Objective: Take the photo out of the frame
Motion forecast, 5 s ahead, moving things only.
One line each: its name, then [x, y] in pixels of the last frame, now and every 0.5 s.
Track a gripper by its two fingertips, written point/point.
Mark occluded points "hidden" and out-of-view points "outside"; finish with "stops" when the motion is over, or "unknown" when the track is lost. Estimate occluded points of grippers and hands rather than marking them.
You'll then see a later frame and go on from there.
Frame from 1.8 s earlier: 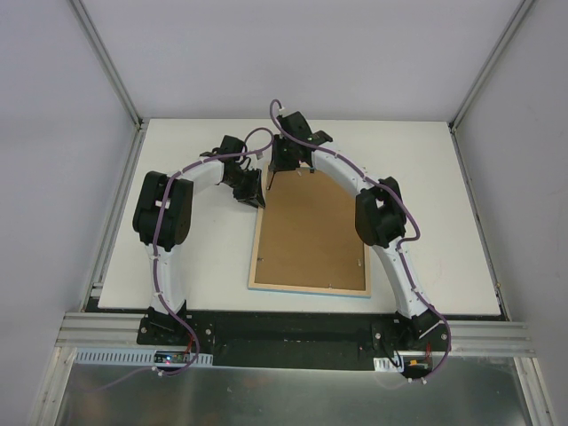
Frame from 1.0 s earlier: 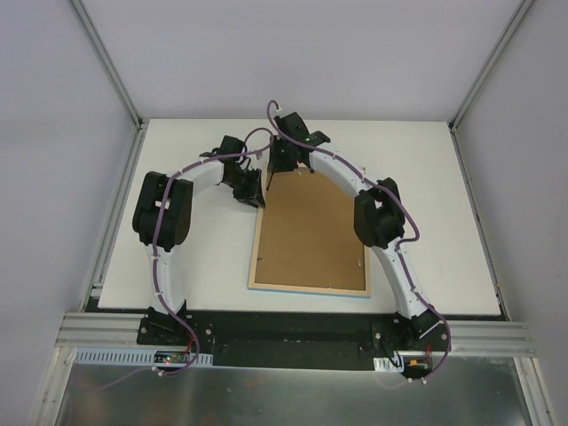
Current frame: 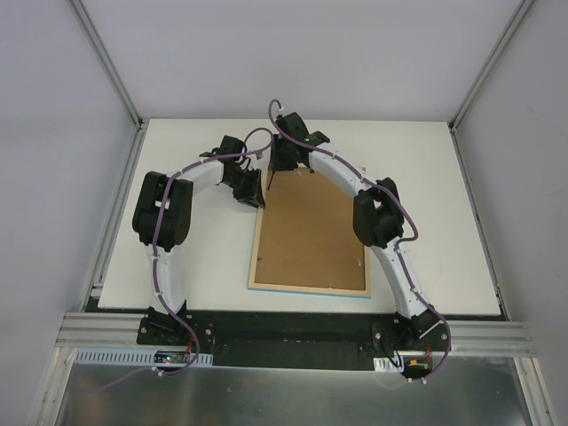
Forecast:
thin black screwdriver: [273, 173] [273, 173] [273, 173] [275, 173] [283, 176] [293, 173] [291, 179] [290, 184] [288, 188] [288, 194] [288, 195]
robot's left gripper: [260, 206]/[264, 205] [261, 206]/[264, 206] [261, 206]/[264, 206] [261, 206]/[265, 205] [259, 205]/[266, 204] [263, 189]/[274, 191] [280, 196]/[287, 201] [286, 198]/[287, 199] [285, 201]/[285, 201] [284, 207]/[284, 208] [283, 209]/[283, 209]
robot's right gripper: [270, 169]/[275, 169] [271, 168]/[276, 168] [272, 167]/[277, 167] [269, 169]/[274, 169] [280, 170]/[285, 171] [289, 163]/[292, 165] [289, 171]/[292, 173] [285, 179]/[288, 182] [285, 180]/[291, 184] [289, 190]/[293, 192] [289, 193]/[293, 194]

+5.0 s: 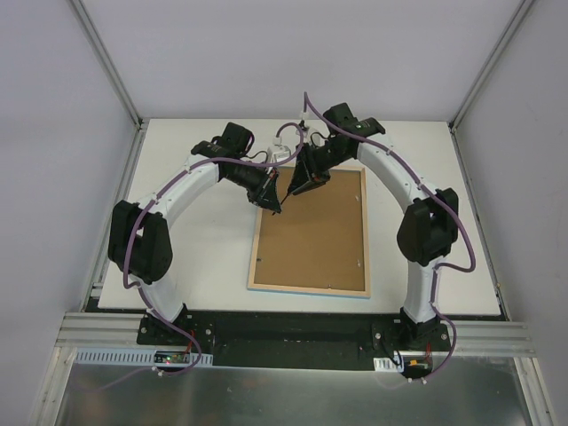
thin black screwdriver: [288, 195] [286, 196] [286, 183] [285, 172] [280, 174] [276, 178] stops
robot's left gripper: [283, 209]/[283, 209] [282, 210]/[283, 210] [268, 191]/[276, 202] [250, 199]/[264, 199] [247, 204]/[261, 202] [253, 207]/[265, 205] [257, 208]/[265, 207] stops
robot's right gripper: [289, 193]/[293, 194] [287, 193]/[290, 194] [289, 198]/[293, 197] [283, 168]/[288, 166] [279, 171]/[283, 170] [276, 178]/[280, 177] stops

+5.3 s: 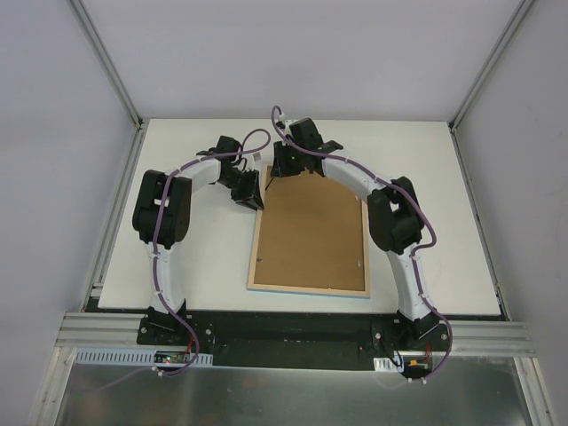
thin black screwdriver: [272, 178] [272, 178] [272, 177] [272, 175] [276, 169] [282, 174] [287, 201] [284, 229] [275, 238] [273, 243] [267, 252]
robot's left gripper: [259, 208]/[263, 208] [259, 208]/[263, 208] [259, 208]/[263, 208] [259, 208]/[263, 208] [259, 208]/[263, 208] [257, 208]/[265, 207] [250, 196]/[265, 199] [248, 209]/[262, 212] [254, 215]/[268, 219] [256, 215]/[266, 217] [259, 215]/[264, 215]
robot's right gripper: [273, 175]/[277, 174] [272, 174]/[276, 173] [272, 173]/[276, 172] [273, 172]/[278, 170] [269, 164]/[273, 163] [299, 167]/[303, 166] [307, 197]/[310, 194] [283, 225]/[285, 221] [275, 236]/[277, 231] [273, 240]/[274, 235] [263, 252]/[265, 247]

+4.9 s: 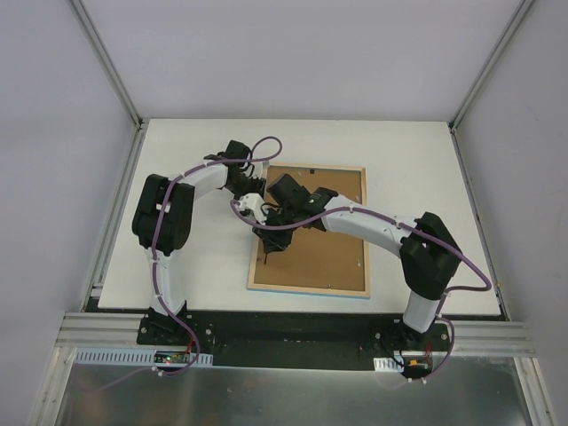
thin black screwdriver: [267, 252] [264, 250] [260, 248] [260, 248] [260, 248] [259, 249] [259, 249] [258, 249] [258, 247] [260, 241] [260, 242]
robot's right gripper: [265, 251]/[266, 246] [260, 247]/[262, 242] [258, 248]/[260, 243] [258, 248]/[260, 243] [257, 248]/[259, 243] [257, 250]/[259, 245] [257, 248]/[259, 243] [256, 248]/[258, 243] [255, 246]/[257, 241] [257, 238]/[260, 233] [257, 241]/[260, 236]

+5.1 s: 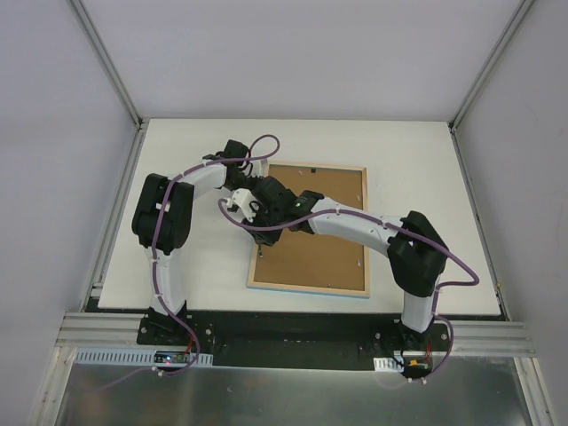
wooden picture frame: [312, 228] [312, 228] [312, 228] [312, 228] [312, 228] [312, 228] [308, 214] [310, 210] stops
thin black screwdriver: [260, 243] [259, 244] [258, 245] [260, 243] [274, 231] [335, 184] [371, 197] [380, 200] stops
robot's left gripper: [260, 214]/[264, 214] [259, 213]/[264, 214] [259, 213]/[264, 214] [259, 213]/[264, 214] [259, 214]/[264, 214] [259, 213]/[263, 213] [261, 191]/[265, 192] [254, 180]/[268, 186] [254, 209]/[266, 216] [243, 227]/[255, 233] [244, 230]/[249, 232]
robot's right gripper: [257, 242]/[259, 237] [256, 243]/[258, 238] [256, 245]/[258, 240] [257, 243]/[259, 238] [263, 238]/[265, 233] [332, 183]/[336, 178] [371, 194]/[376, 191] [378, 197]/[383, 195] [382, 195]/[388, 192] [380, 198]/[385, 196] [378, 197]/[383, 195]

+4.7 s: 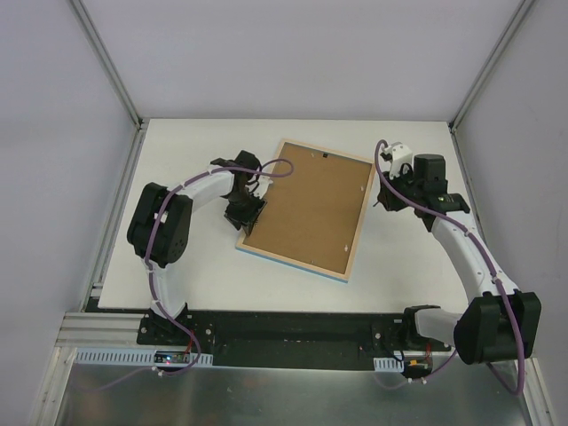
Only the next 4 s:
wooden picture frame: [311, 208] [317, 210] [322, 210] [322, 203] [318, 196] stops
robot's left gripper: [242, 229]/[250, 234] [246, 230]/[249, 232] [259, 219]/[262, 222] [246, 171]/[255, 183] [241, 165]/[257, 180] [246, 201]/[265, 208] [252, 213]/[269, 217] [257, 213]/[267, 215] [244, 205]/[253, 208]

